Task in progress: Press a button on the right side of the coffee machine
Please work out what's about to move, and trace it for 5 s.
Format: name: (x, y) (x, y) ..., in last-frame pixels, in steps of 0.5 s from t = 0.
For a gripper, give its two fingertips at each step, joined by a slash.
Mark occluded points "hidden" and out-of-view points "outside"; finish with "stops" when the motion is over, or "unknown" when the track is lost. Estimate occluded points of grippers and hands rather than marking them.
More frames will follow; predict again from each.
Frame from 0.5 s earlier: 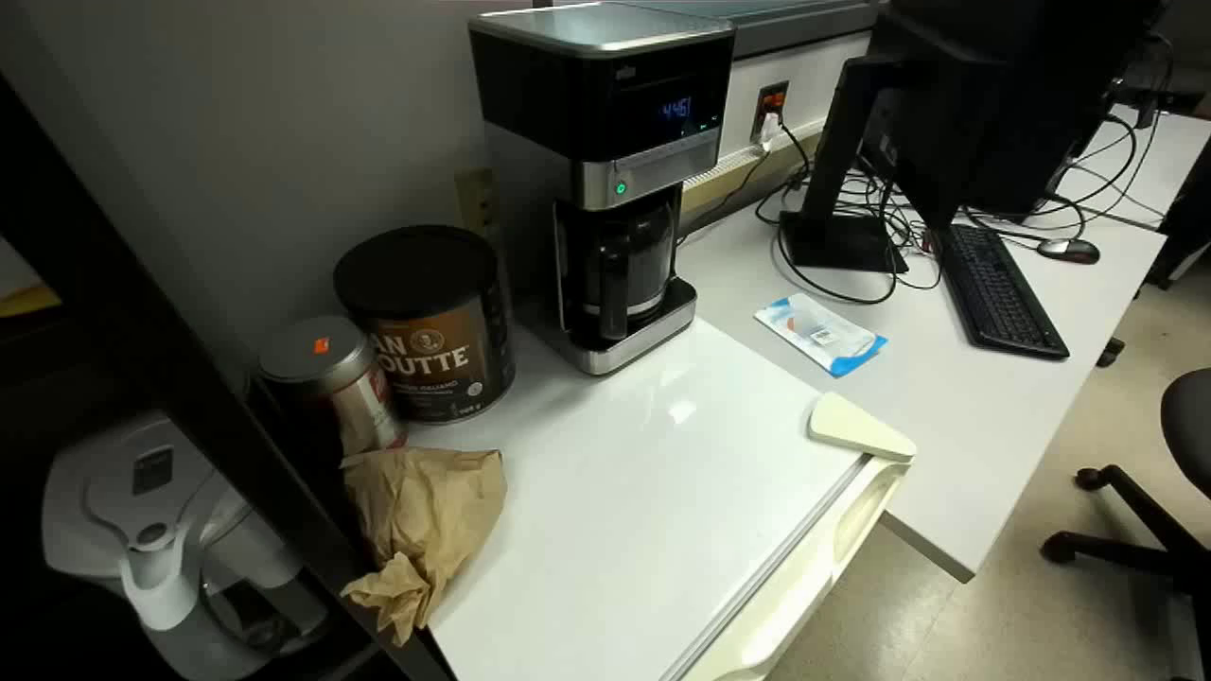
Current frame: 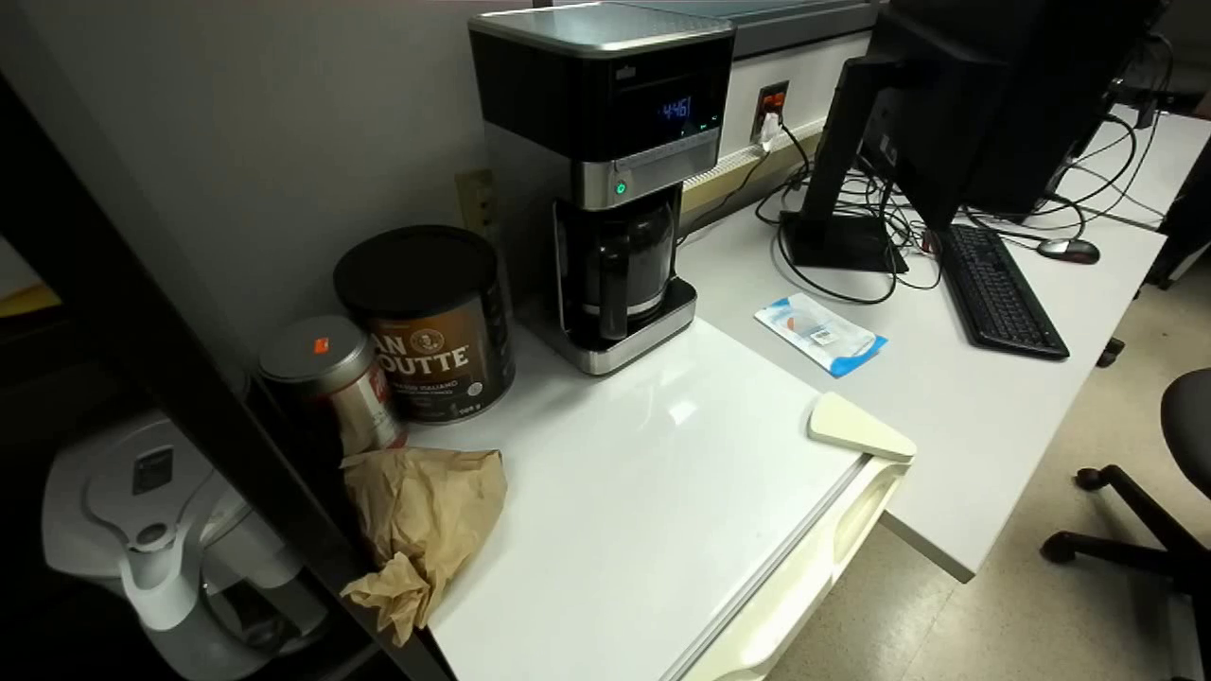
gripper: outside outside outside (1203, 29)/(1204, 110) (985, 90)/(977, 118) (853, 109)/(853, 110) (766, 140)/(766, 141) (717, 149)/(716, 150) (690, 152)/(689, 153) stops

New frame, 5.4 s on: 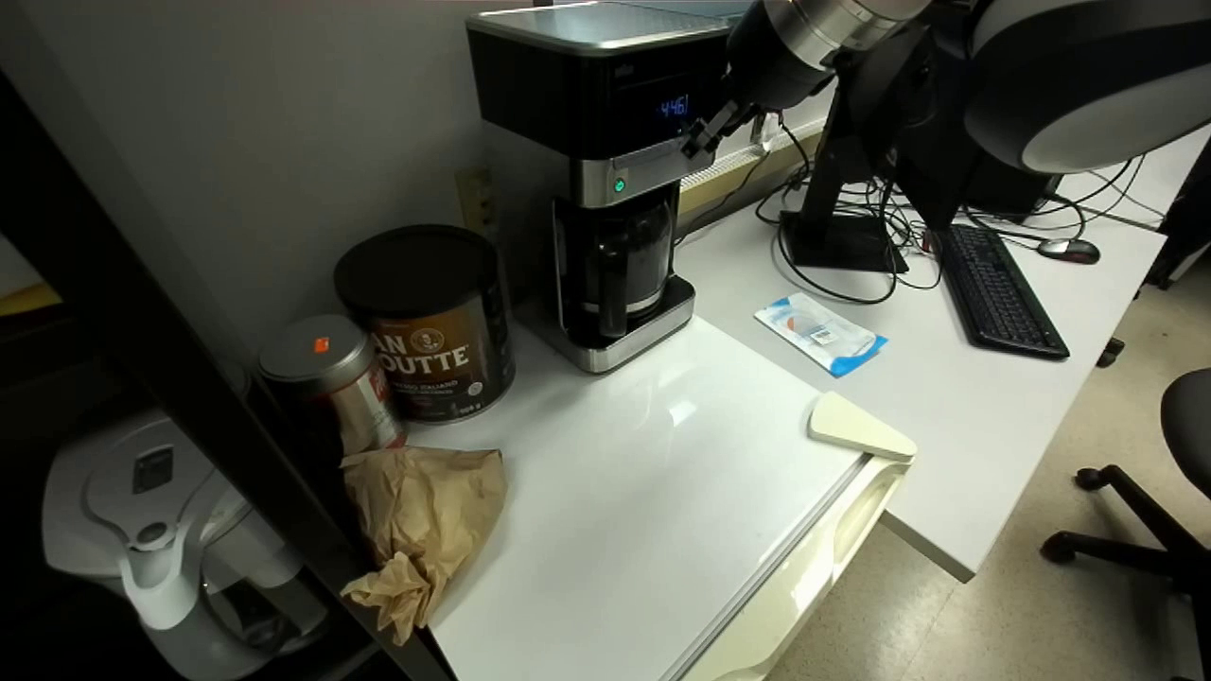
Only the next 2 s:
gripper: (687, 149)/(687, 150) (689, 146)/(688, 147) (719, 135)/(719, 135) (768, 160)/(768, 161) (822, 183)/(821, 184)

